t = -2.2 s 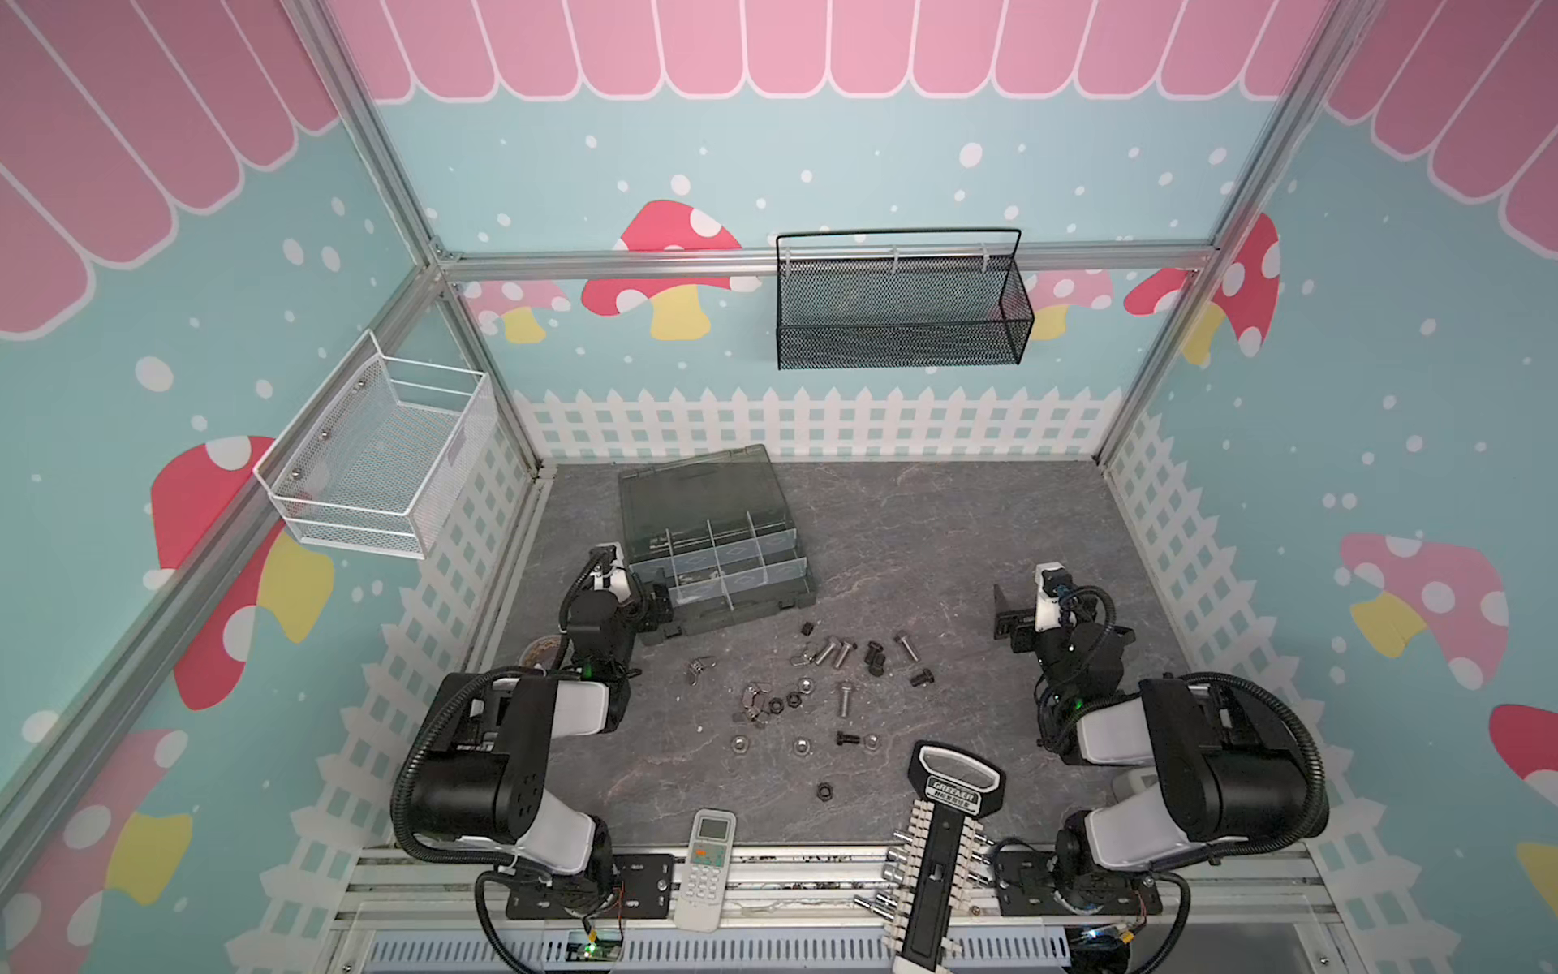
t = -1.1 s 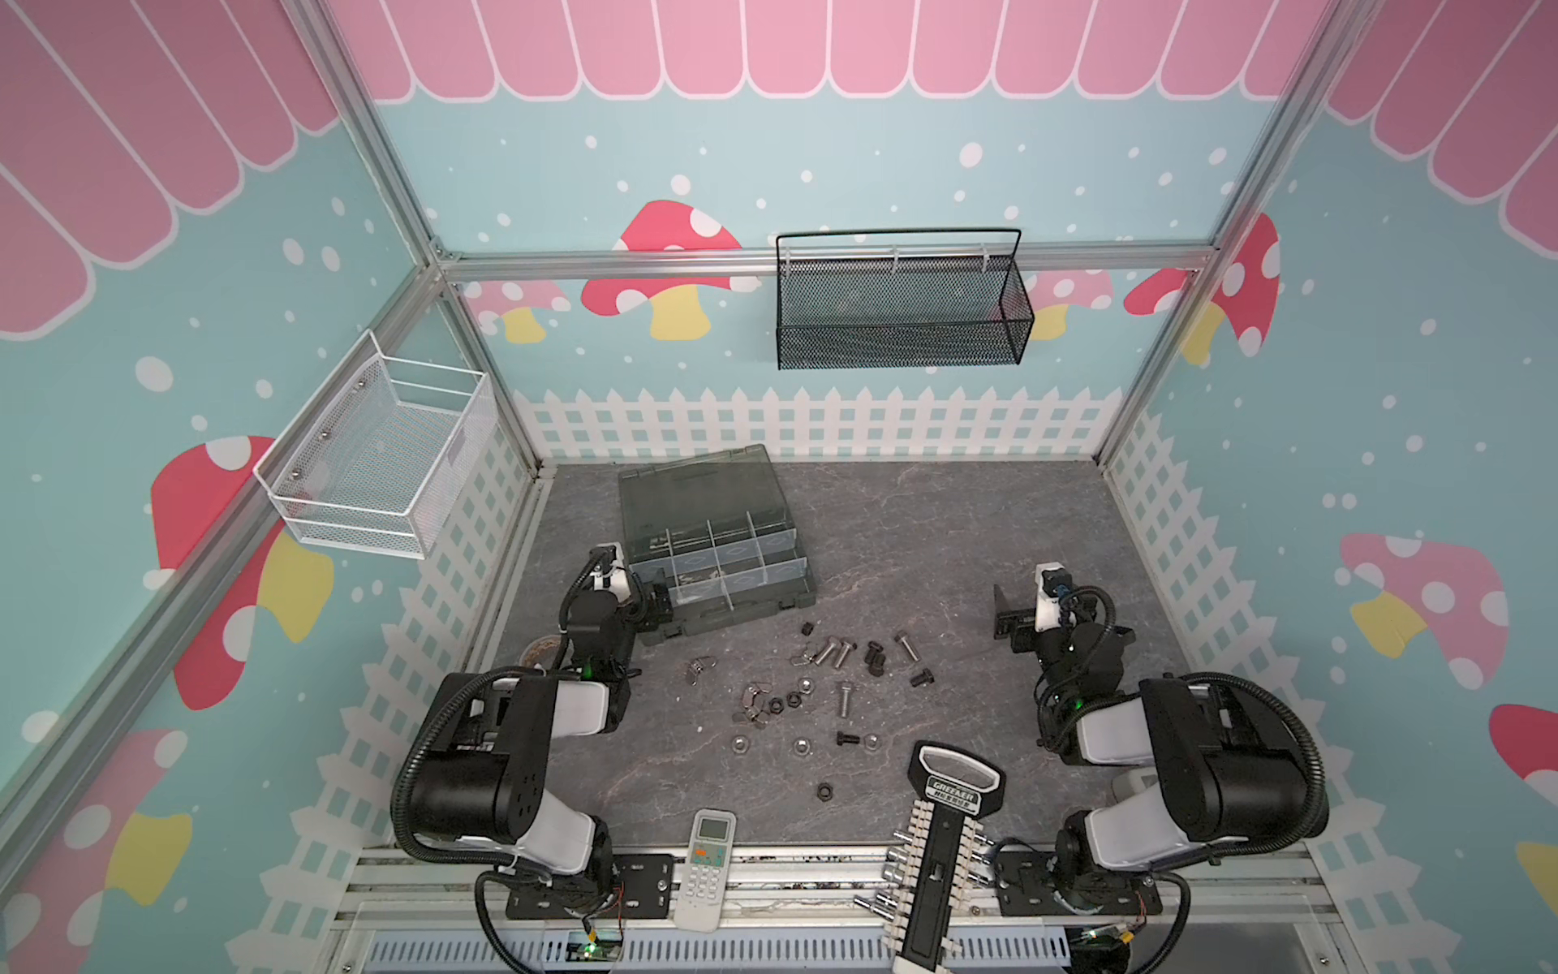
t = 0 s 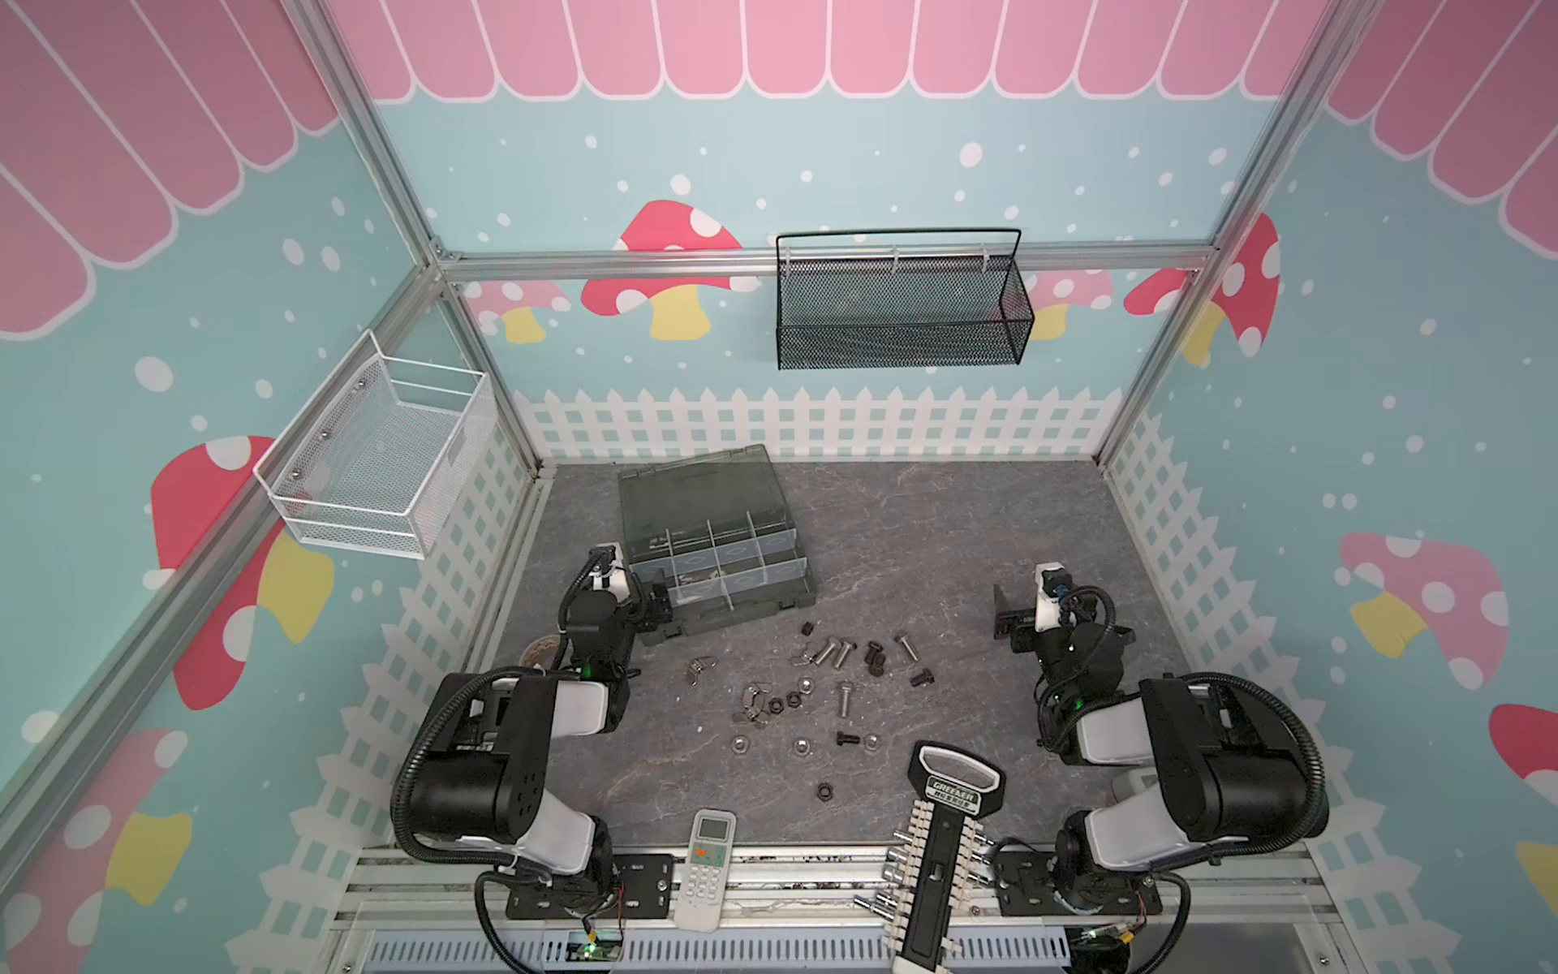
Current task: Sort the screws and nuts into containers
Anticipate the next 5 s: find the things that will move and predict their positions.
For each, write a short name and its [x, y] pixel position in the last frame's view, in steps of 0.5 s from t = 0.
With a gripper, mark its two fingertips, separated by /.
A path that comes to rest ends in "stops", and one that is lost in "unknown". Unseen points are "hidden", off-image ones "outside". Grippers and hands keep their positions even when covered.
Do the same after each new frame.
robot's left gripper: [602, 576]/[660, 572] [596, 569]/[655, 565] [595, 549]/[657, 539] [658, 578]/[721, 571] [657, 641]/[717, 630] [676, 673]/[726, 665] [673, 667]/[705, 657] [672, 676]/[705, 666] [675, 672]/[696, 666] [682, 669]/[689, 666] [686, 653]/[693, 651]
robot's right gripper: [998, 587]/[1058, 580] [998, 578]/[1058, 571] [1006, 558]/[1067, 563] [1006, 568]/[1068, 584] [1010, 576]/[1070, 599] [1016, 571]/[1075, 597] stops

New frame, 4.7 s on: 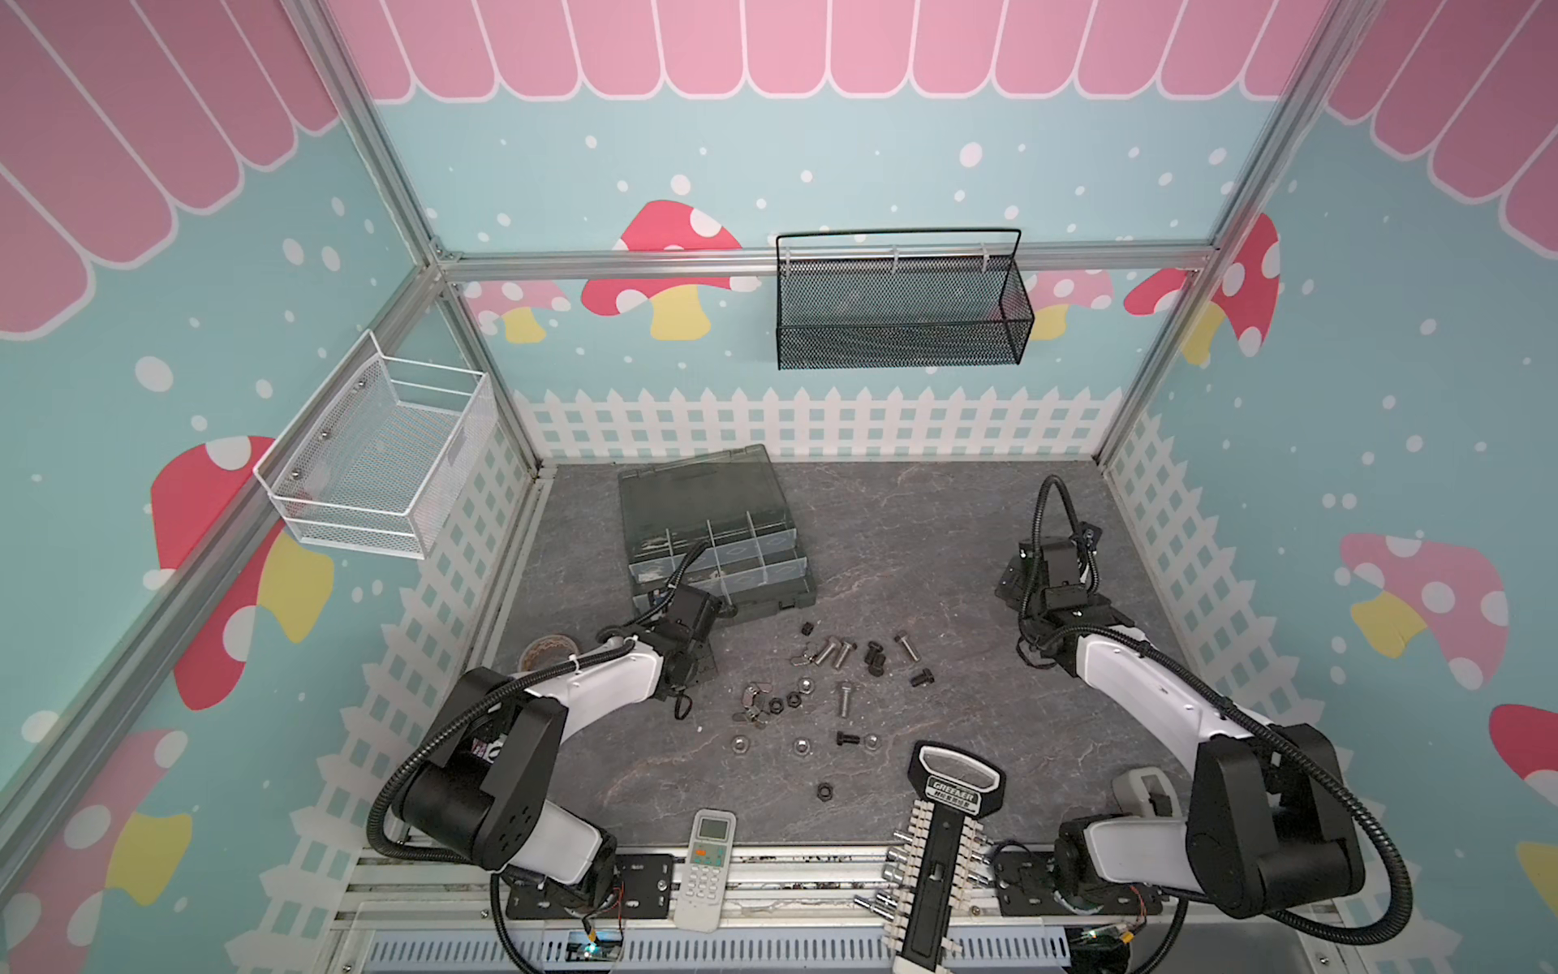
robot's left gripper: [682, 669]/[690, 666] [693, 629]/[700, 627] [706, 587]/[713, 586] [701, 593]/[709, 593] [695, 595]/[715, 592] [715, 610]/[737, 607] [743, 674]/[768, 675] [734, 695]/[763, 697] [723, 689]/[751, 692] [728, 679]/[749, 680] [734, 677]/[742, 677]

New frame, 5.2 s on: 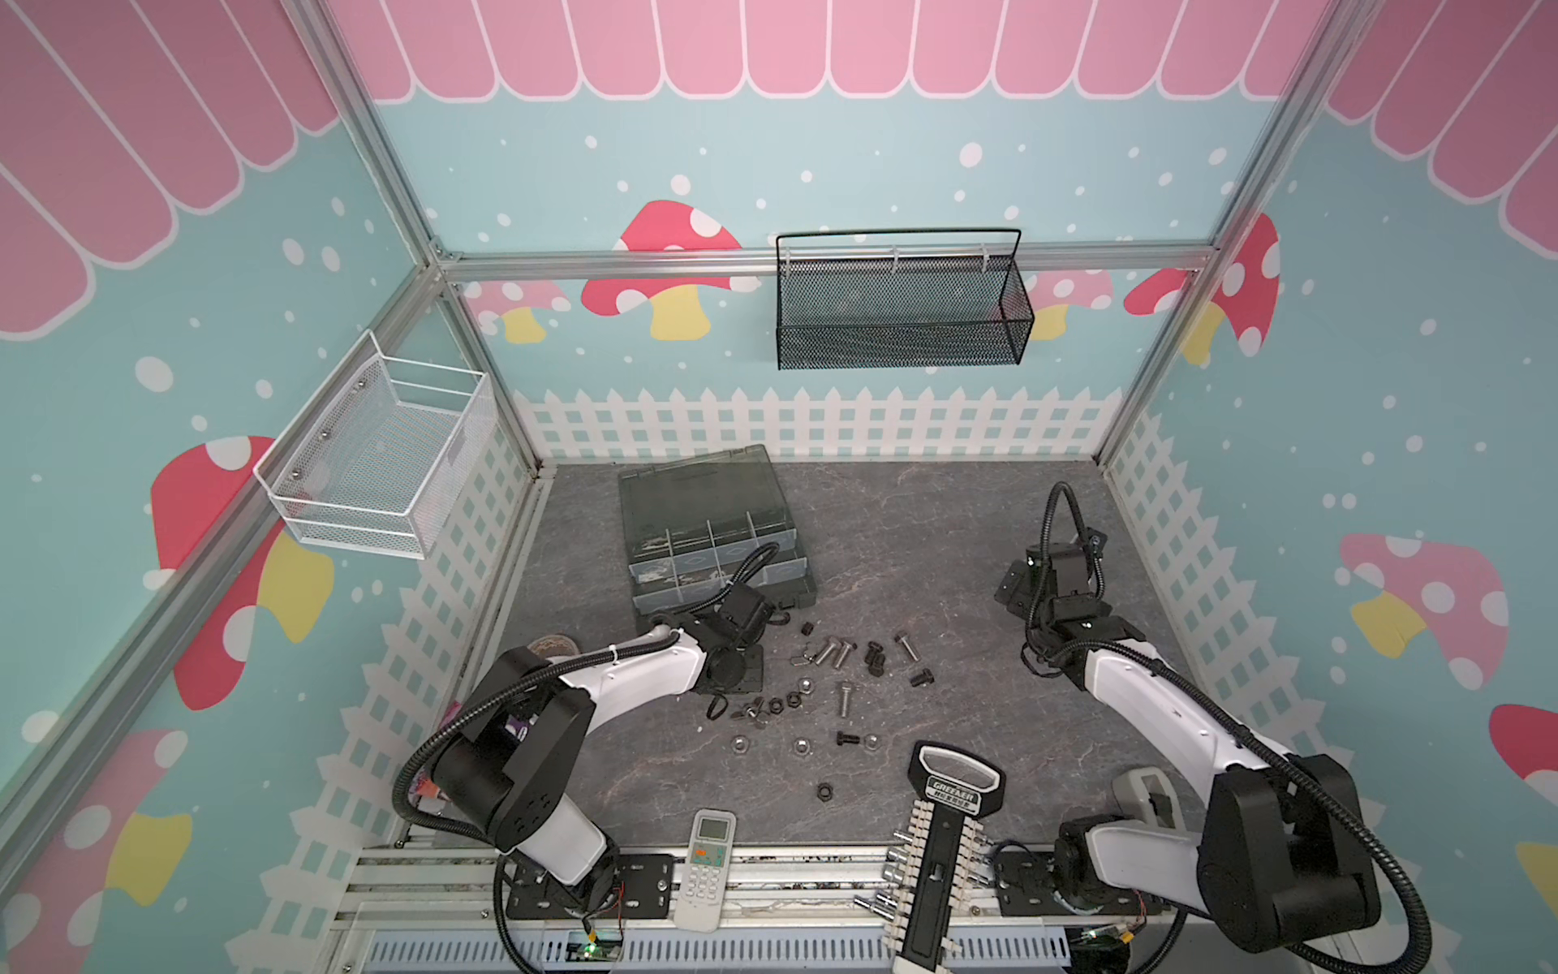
robot's left gripper: [734, 674]/[742, 674] [711, 625]/[719, 623] [681, 594]/[688, 591] [696, 595]/[703, 593] [694, 599]/[711, 593] [697, 613]/[724, 607] [723, 687]/[758, 689] [724, 708]/[758, 711] [721, 709]/[750, 712] [730, 706]/[743, 708] [734, 704]/[742, 704]
robot's right gripper: [1018, 575]/[1076, 605] [943, 587]/[1001, 603] stops

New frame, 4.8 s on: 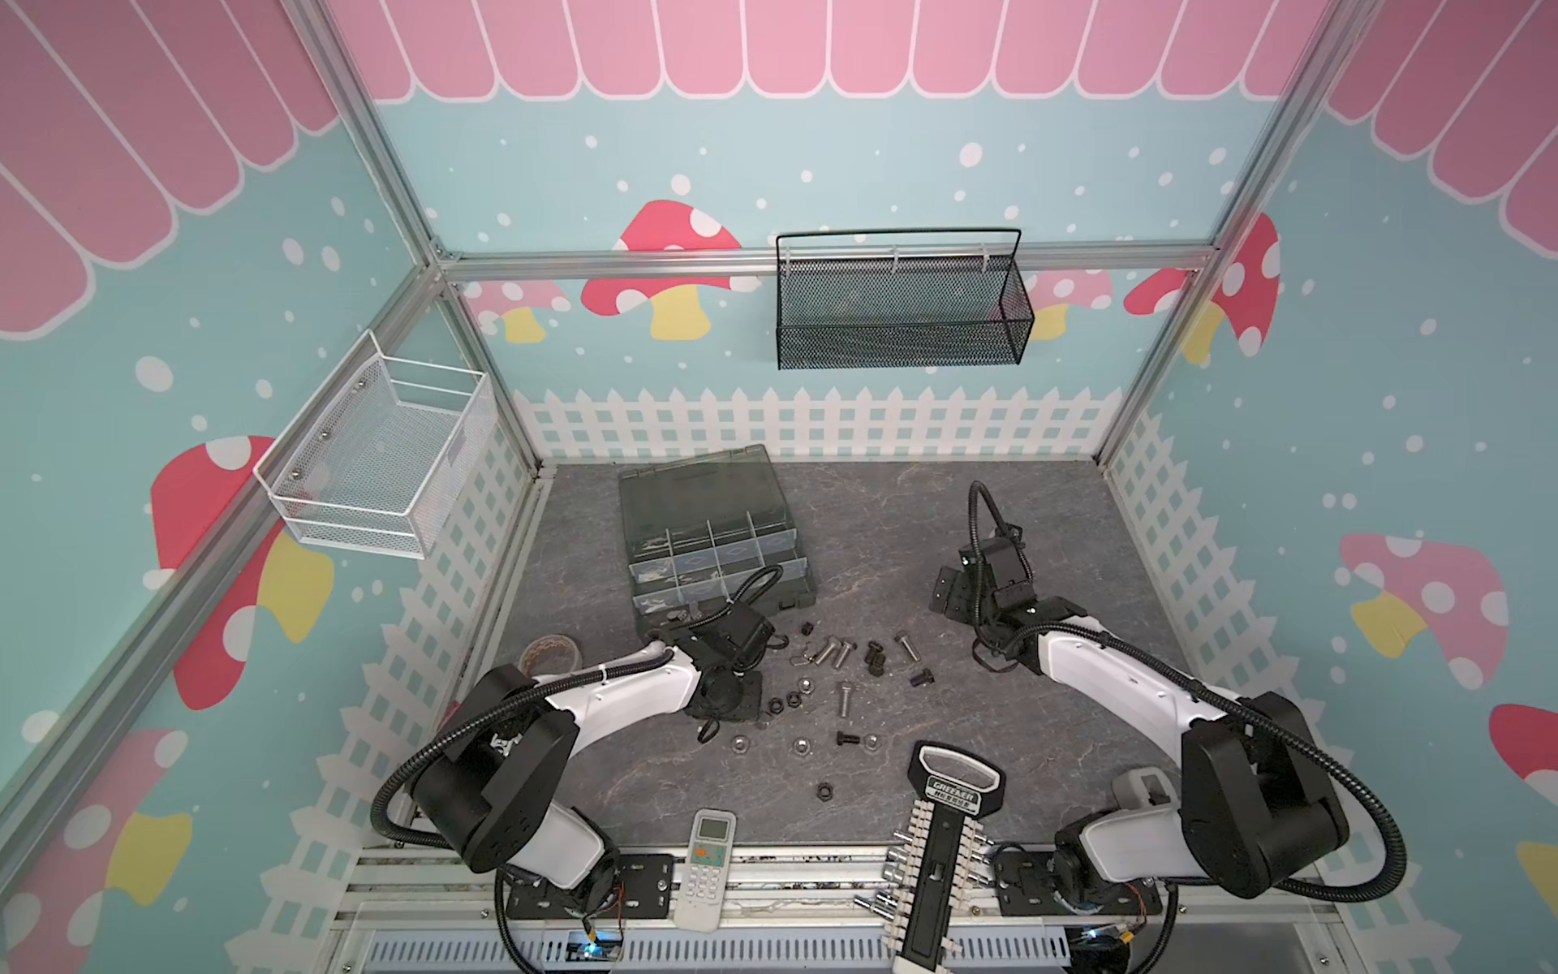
robot's left gripper: [734, 705]/[741, 706] [745, 659]/[752, 660] [709, 589]/[716, 588] [704, 586]/[711, 584] [712, 593]/[718, 591] [710, 599]/[725, 594] [708, 588]/[728, 583] [745, 626]/[777, 628] [786, 632]/[816, 643] [795, 651]/[818, 663] [796, 650]/[815, 660]

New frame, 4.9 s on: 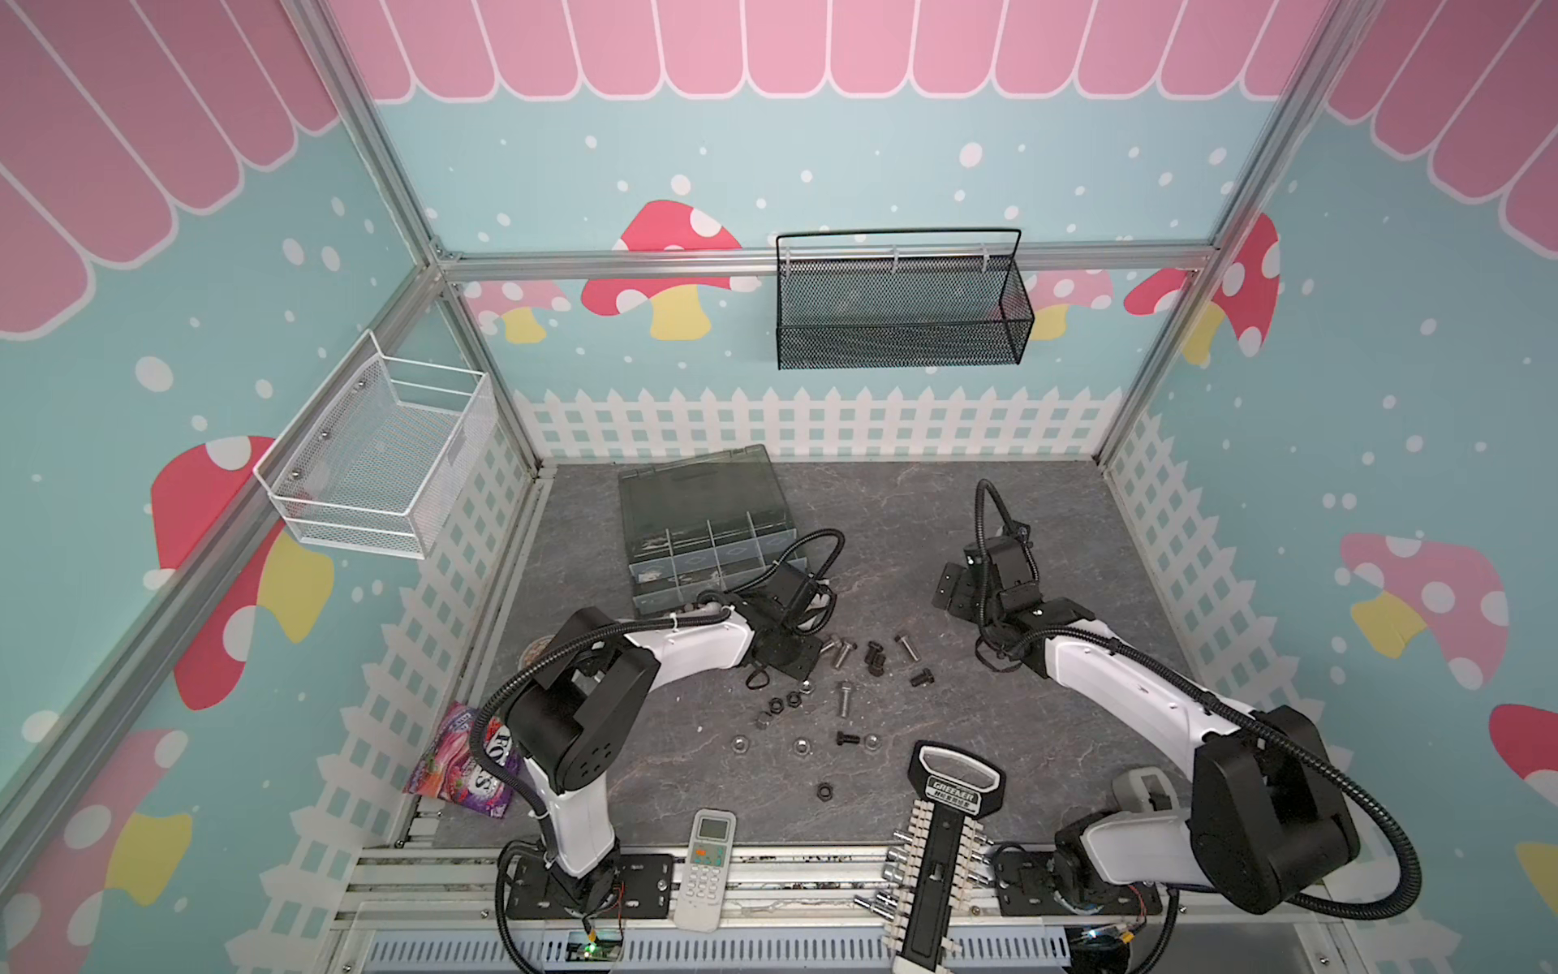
robot's left gripper: [796, 651]/[815, 661] [795, 647]/[814, 656] [796, 652]/[805, 656] [794, 656]/[800, 659] [788, 658]/[801, 664] [791, 658]/[797, 661] [769, 639]/[775, 641] [676, 601]/[683, 600] [656, 599]/[662, 597] [649, 613]/[660, 609] [638, 609]/[659, 599]

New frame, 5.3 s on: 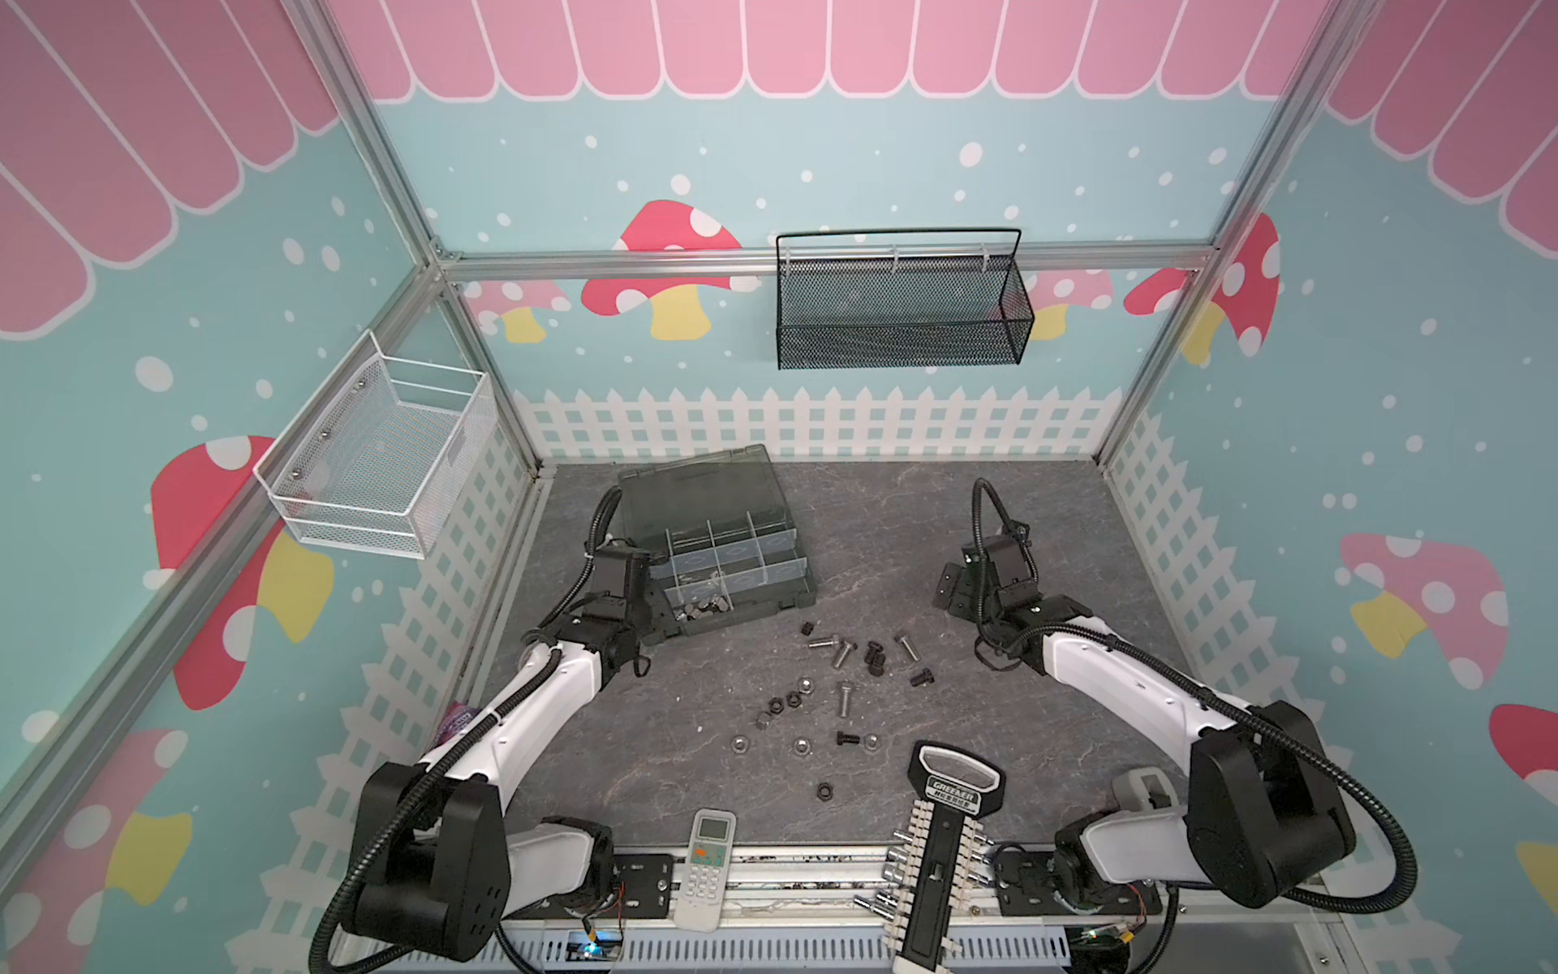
robot's left gripper: [633, 608]/[658, 596] [718, 623]/[746, 620] [809, 678]/[830, 683] [841, 689]/[859, 697] [832, 696]/[847, 704] [830, 691]/[836, 695] [829, 679]/[834, 682] [799, 587]/[804, 590] [778, 564]/[783, 568] [789, 576]/[793, 580] [787, 579]/[793, 586]

